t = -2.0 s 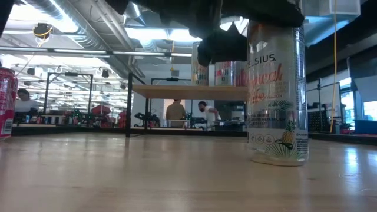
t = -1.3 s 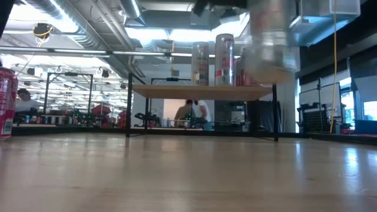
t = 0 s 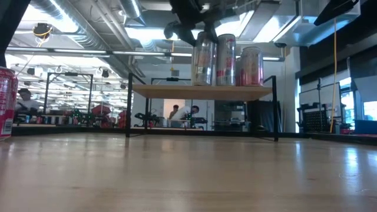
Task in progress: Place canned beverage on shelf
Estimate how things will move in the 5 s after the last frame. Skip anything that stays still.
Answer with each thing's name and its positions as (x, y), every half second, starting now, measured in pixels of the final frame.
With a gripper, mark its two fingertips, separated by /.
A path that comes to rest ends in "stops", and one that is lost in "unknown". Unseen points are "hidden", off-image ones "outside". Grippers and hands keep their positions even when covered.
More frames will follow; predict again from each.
red Coca-Cola can: (2, 104) (2, 104) (2, 104) (2, 104) (2, 104) (2, 104) (2, 104) (1, 104) (0, 93) (28, 89) (51, 103)
robot's left gripper: (201, 47)/(214, 43) (200, 46)/(220, 40) (202, 7)/outside outside (59, 8)/outside (20, 45)/(35, 40) (12, 69)/outside outside outside (15, 65)/(42, 67) (36, 91)/(63, 94)
robot's right gripper: (332, 4)/(319, 21) (333, 3)/(320, 20) outside/(323, 20) outside/(319, 11) outside/(316, 18) (325, 1)/(310, 22) (318, 7)/(307, 26) (316, 3)/(306, 24) (316, 3)/(305, 24) (317, 4)/(306, 24) (320, 4)/(306, 24)

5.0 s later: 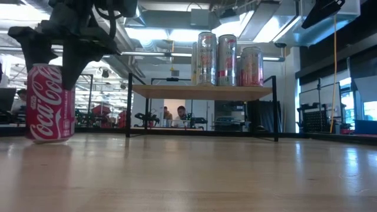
red Coca-Cola can: (51, 103) (54, 105) (54, 105) (53, 105) (56, 102) (72, 84) (116, 52) (159, 20) (184, 11) (180, 38) (176, 65)
robot's left gripper: (36, 91)/(63, 94) (35, 82)/(66, 80) (59, 80)/(63, 72) (63, 93)/(56, 87) (62, 98)/(55, 94) (76, 80)/(69, 72) (143, 0)/outside outside outside (169, 19)/(175, 13) (177, 57)/(181, 52)
robot's right gripper: (320, 4)/(306, 24) (324, 4)/(306, 23) outside/(311, 24) outside/(313, 24) outside/(303, 16) outside/(296, 11) outside outside outside outside (243, 27)/(243, 27)

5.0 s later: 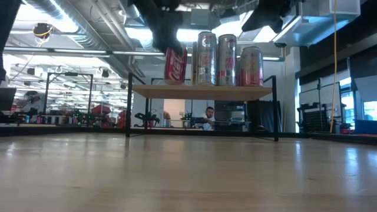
robot's left gripper: (177, 57)/(181, 52) (182, 66)/(186, 61) (178, 70)/(184, 64) (170, 52)/(177, 46) (154, 2)/outside outside outside outside outside outside outside
robot's right gripper: (243, 27)/(243, 27) (244, 31)/(244, 31) (246, 37)/(246, 37) (244, 36)/(244, 36) (239, 30)/(239, 30) (236, 18)/(236, 19) (234, 10)/(237, 24) outside/(241, 9) outside/(244, 8) stops

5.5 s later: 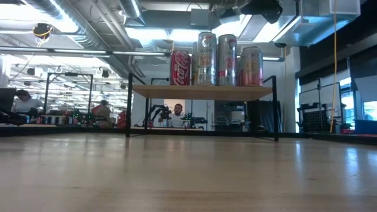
red Coca-Cola can: hidden hidden hidden hidden (179, 20) (177, 53) (179, 64) stops
robot's left gripper: outside outside outside outside (179, 1)/outside (184, 42)/(185, 36) (184, 52)/(186, 46) (184, 54)/(185, 47) (180, 36)/(182, 27) (162, 0)/outside (134, 26)/outside
robot's right gripper: outside/(243, 9) outside/(245, 12) outside outside (214, 0)/(214, 0) (222, 10)/(222, 10) (222, 12)/(222, 12) (222, 12)/(222, 12) (221, 8)/(223, 14) outside/(237, 0) (271, 14)/(271, 15)

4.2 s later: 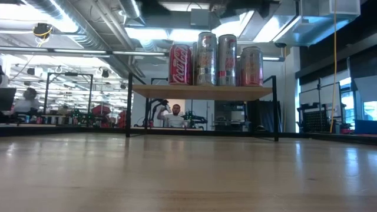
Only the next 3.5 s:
robot's left gripper: (173, 14)/outside (149, 8)/outside (136, 22)/outside (125, 20)/outside (104, 45)/(82, 22) (98, 43)/(70, 19) (100, 42)/(79, 20) (100, 42)/(79, 20)
robot's right gripper: outside/(227, 6) (250, 0)/(250, 2) (278, 16)/(278, 17) (296, 19)/(295, 20) (310, 15)/(309, 16) (324, 40)/(323, 41) (315, 47)/(314, 48) outside

